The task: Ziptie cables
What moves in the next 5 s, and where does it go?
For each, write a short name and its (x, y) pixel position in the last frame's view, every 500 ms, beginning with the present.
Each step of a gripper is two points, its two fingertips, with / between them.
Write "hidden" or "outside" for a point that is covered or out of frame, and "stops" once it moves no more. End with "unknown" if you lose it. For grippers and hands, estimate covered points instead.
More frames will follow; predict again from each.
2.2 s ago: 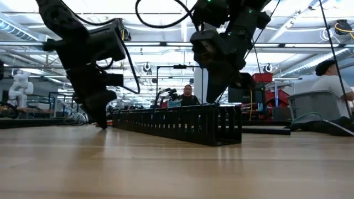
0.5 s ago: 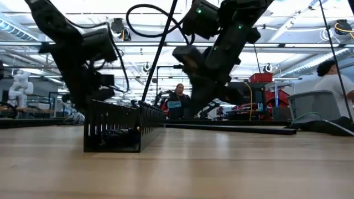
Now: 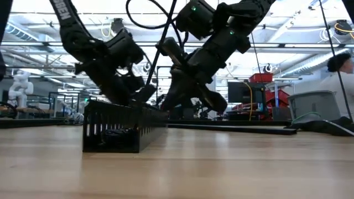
black slotted cable duct: (133, 124) (122, 125) (122, 125) (121, 125) (118, 125) (115, 124) (110, 123) (102, 123) (93, 122) (88, 121) (90, 121)
long black duct cover: (229, 129) (236, 129) (236, 129) (236, 129) (238, 129) (239, 129) (241, 129) (243, 129) (244, 129) stops
bundle of coloured cables: (133, 132) (137, 130) (137, 130) (136, 130) (132, 129) (128, 129) (123, 128) (116, 127) (108, 126) stops
black zip tie: (159, 51) (112, 49) (112, 49) (106, 49) (92, 50) (77, 50) (69, 51) hidden hidden hidden hidden
robot's left gripper: (148, 128)/(148, 128) (169, 112)/(169, 112) (157, 66)/(157, 66) (165, 64)/(165, 63) (201, 88)/(201, 88) (202, 110)/(202, 110) (170, 132)/(170, 132) (140, 124)/(140, 124) (126, 98)/(126, 98) (105, 100)/(105, 100) (61, 118)/(61, 118)
robot's right gripper: (163, 109)/(163, 109) (151, 80)/(151, 80) (188, 97)/(188, 97) (177, 110)/(177, 110) (176, 112)/(176, 112) (180, 113)/(180, 113) (201, 118)/(201, 118) (213, 118)/(213, 118) (176, 97)/(176, 97) (166, 101)/(166, 101) (157, 110)/(157, 110)

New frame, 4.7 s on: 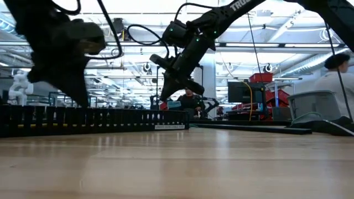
black slotted cable duct: (88, 121) (92, 121) (100, 121) (107, 121) (115, 121) (125, 121) (142, 121) stops
bundle of coloured cables: (104, 125) (107, 125) (118, 125) (129, 126) (139, 126) (150, 126) (163, 126) stops
black zip tie: hidden hidden hidden hidden hidden (30, 68) (53, 68) stops
robot's left gripper: (89, 107)/(89, 107) (52, 127)/(52, 127) (42, 142)/(42, 142) (63, 137)/(63, 137) (81, 129)/(81, 129) (133, 112)/(133, 112) (166, 99)/(166, 99) (161, 38)/(161, 38) (142, 45)/(142, 45) stops
robot's right gripper: (161, 100)/(161, 100) (159, 116)/(159, 116) (175, 126)/(175, 126) (177, 128)/(177, 128) (176, 102)/(176, 102) (194, 64)/(194, 64) (213, 50)/(213, 50) (203, 78)/(205, 79) (204, 115)/(220, 115) (206, 121)/(222, 120) (212, 140)/(226, 138)

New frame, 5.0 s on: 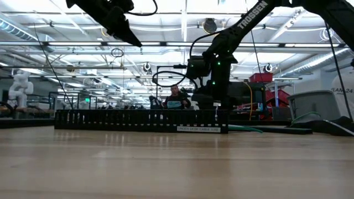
long black duct cover: (246, 129) (241, 129) (236, 123) (230, 117) (228, 105) (229, 88) (227, 77) (221, 99) (216, 102) (210, 103) (210, 104)
robot's left gripper: (140, 46)/(140, 46) (140, 47)/(140, 47) (140, 47)/(140, 47) (140, 47)/(140, 47) (136, 51)/(136, 51) (127, 40)/(127, 40) (121, 43)/(121, 43) (109, 61)/(109, 61) stops
robot's right gripper: (212, 140)/(226, 138) (216, 140)/(224, 138) (214, 136)/(222, 134) (207, 120)/(215, 120) (204, 96)/(210, 97) (193, 78)/(199, 81) (184, 74)/(189, 79) (182, 98)/(186, 101) (179, 101)/(183, 103) (175, 101)/(178, 104) (176, 107)/(179, 109)

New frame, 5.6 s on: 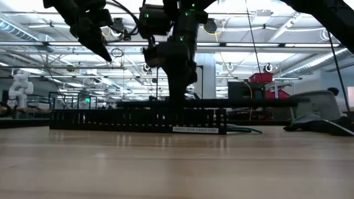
long black duct cover: (210, 104) (214, 101) (216, 104) (217, 108) (213, 111) (209, 94) (209, 92) (216, 99) (223, 106) (228, 108) (226, 98)
robot's left gripper: (109, 61)/(109, 61) (110, 61)/(110, 61) (110, 61)/(110, 61) (110, 61)/(110, 61) (113, 60)/(113, 60) (104, 67)/(104, 67) (100, 72)/(100, 72) (101, 72)/(101, 72) (101, 72)/(101, 72) (103, 72)/(103, 72) (106, 74)/(106, 74)
robot's right gripper: (174, 104)/(178, 106) (178, 98)/(182, 102) (175, 106)/(180, 109) (177, 112)/(182, 114) (178, 113)/(182, 114) (173, 92)/(176, 95) (170, 92)/(174, 96) (170, 94)/(176, 97) (183, 109)/(187, 110) (184, 109)/(188, 110) (180, 95)/(185, 98)

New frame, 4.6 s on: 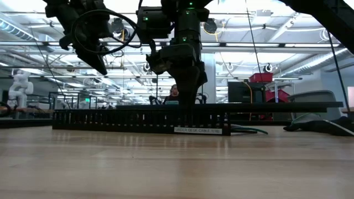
long black duct cover: (228, 108) (225, 96) (231, 97) (236, 99) (242, 98) (244, 99) (242, 98) (246, 96) (249, 94) (253, 94) (253, 97)
robot's right gripper: (186, 108)/(190, 110) (182, 94)/(187, 98) (189, 98)/(194, 100) (198, 108)/(201, 108) (202, 101)/(204, 102) (200, 102)/(202, 102) (201, 102)/(204, 103) (200, 102)/(203, 103) (203, 94)/(206, 95) (209, 103)/(211, 103) (203, 93)/(206, 95)

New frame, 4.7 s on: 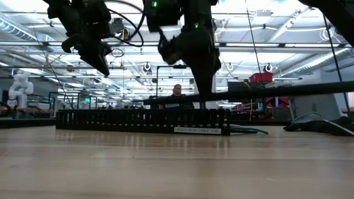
black slotted cable duct: (143, 121) (143, 121) (143, 121) (143, 121) (132, 121) stops
long black duct cover: (254, 94) (252, 98) (249, 101) (256, 110) (247, 105) (252, 106) (258, 108) (261, 108) (264, 101) (264, 104) (265, 114)
bundle of coloured cables: (165, 127) (165, 127) (165, 127) (165, 127) (155, 127) stops
black zip tie: (53, 68) (53, 68) (53, 68) (53, 68) (40, 67) stops
robot's right gripper: (205, 98)/(208, 100) (210, 101)/(212, 103) (205, 104)/(208, 104) (213, 110)/(215, 111) (204, 103)/(206, 103) (211, 95)/(211, 96) (216, 100)/(216, 101) (222, 107)/(221, 108) (227, 98)/(227, 101) (219, 102)/(222, 104) (231, 114)/(232, 114)

